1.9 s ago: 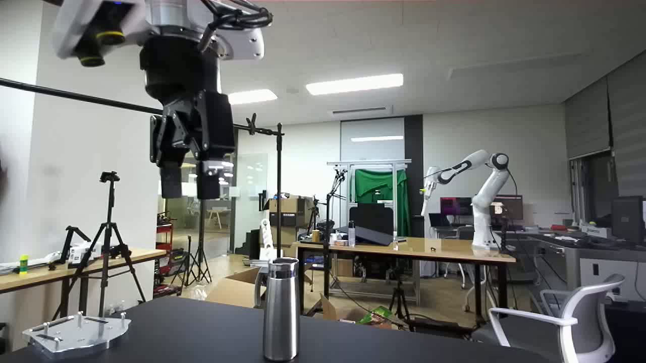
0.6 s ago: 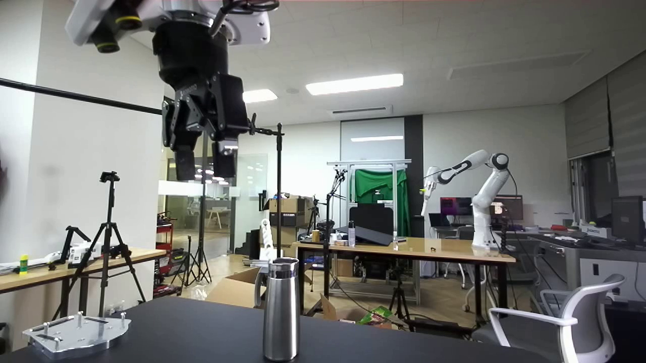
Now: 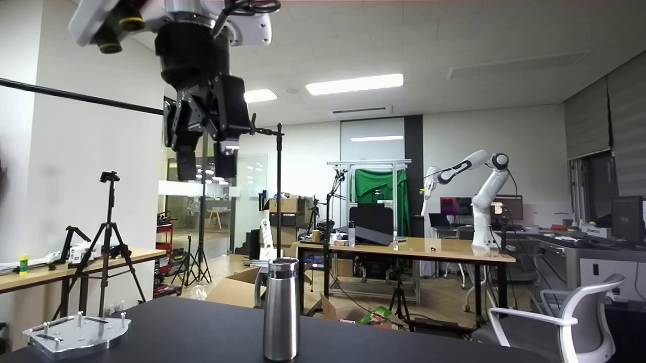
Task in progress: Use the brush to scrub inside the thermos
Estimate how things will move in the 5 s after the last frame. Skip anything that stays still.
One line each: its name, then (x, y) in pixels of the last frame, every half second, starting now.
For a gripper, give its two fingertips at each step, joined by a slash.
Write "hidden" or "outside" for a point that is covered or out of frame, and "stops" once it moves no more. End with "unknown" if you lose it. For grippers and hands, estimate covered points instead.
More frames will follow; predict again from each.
gripper: (224, 177)/(189, 179) (224, 178)/(189, 180) (221, 180)/(179, 178) (220, 180)/(178, 178) (227, 177)/(184, 176) (261, 178)/(214, 183) (280, 185)/(236, 192) (284, 189)/(238, 196) (300, 204)/(259, 213) (288, 204)/(251, 208) (280, 204)/(247, 203)

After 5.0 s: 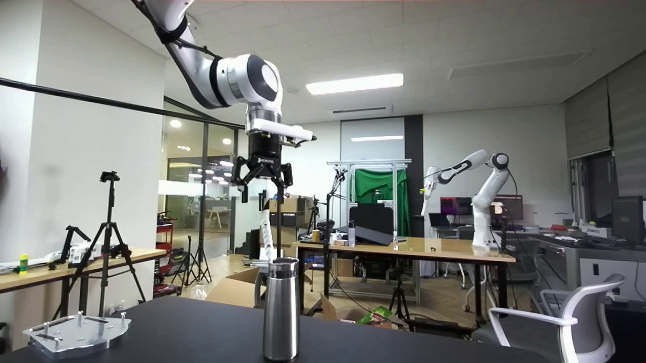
white bottle brush: (268, 244) (268, 244) (268, 244) (268, 244) (268, 244) (268, 244) (268, 245) (270, 249) (275, 249) (280, 237) (279, 226)
gripper: (280, 204)/(247, 203) (279, 205)/(247, 203) (277, 213)/(252, 211) (285, 212)/(269, 212) (280, 219)/(268, 220) (278, 227)/(264, 229) (273, 234)/(262, 235) (274, 235)/(270, 236) (277, 233)/(274, 232) (287, 211)/(283, 211) (286, 189)/(281, 188)

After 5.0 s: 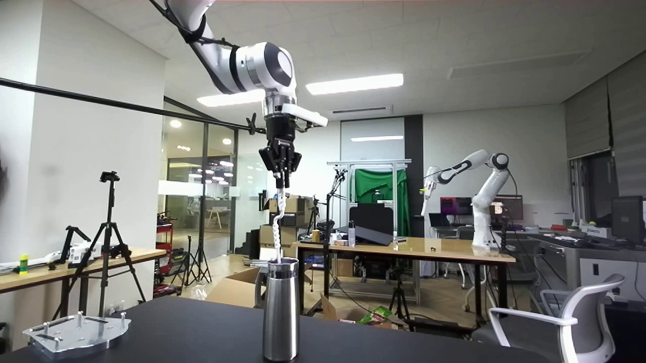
white bottle brush: (279, 226) (280, 239) (279, 246) (279, 236) (276, 234) (274, 247) (277, 244) (279, 234) (278, 231) stops
gripper: (286, 189)/(281, 188) (286, 210)/(281, 210) (283, 230)/(278, 230) (284, 200)/(279, 200) (282, 198)/(276, 198) (278, 231)/(273, 231) (282, 214)/(276, 213) (283, 191)/(277, 190) (280, 228)/(274, 227) (278, 227)/(272, 226) (276, 182)/(270, 182)

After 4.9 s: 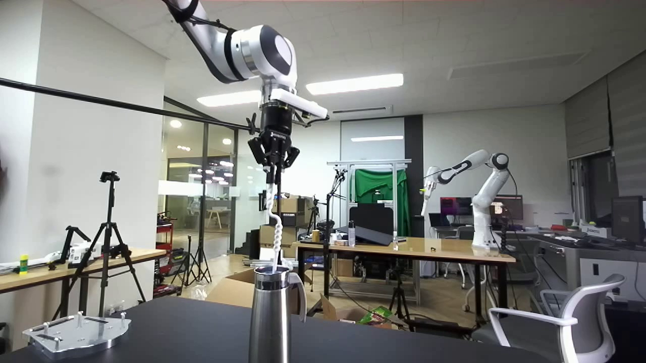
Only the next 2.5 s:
white bottle brush: (275, 228) (271, 247) (270, 261) (272, 247) (263, 251) (258, 258)
gripper: (277, 185)/(271, 184) (274, 209)/(269, 208) (277, 241)/(271, 240) (280, 203)/(275, 202) (282, 180)/(262, 176) unknown

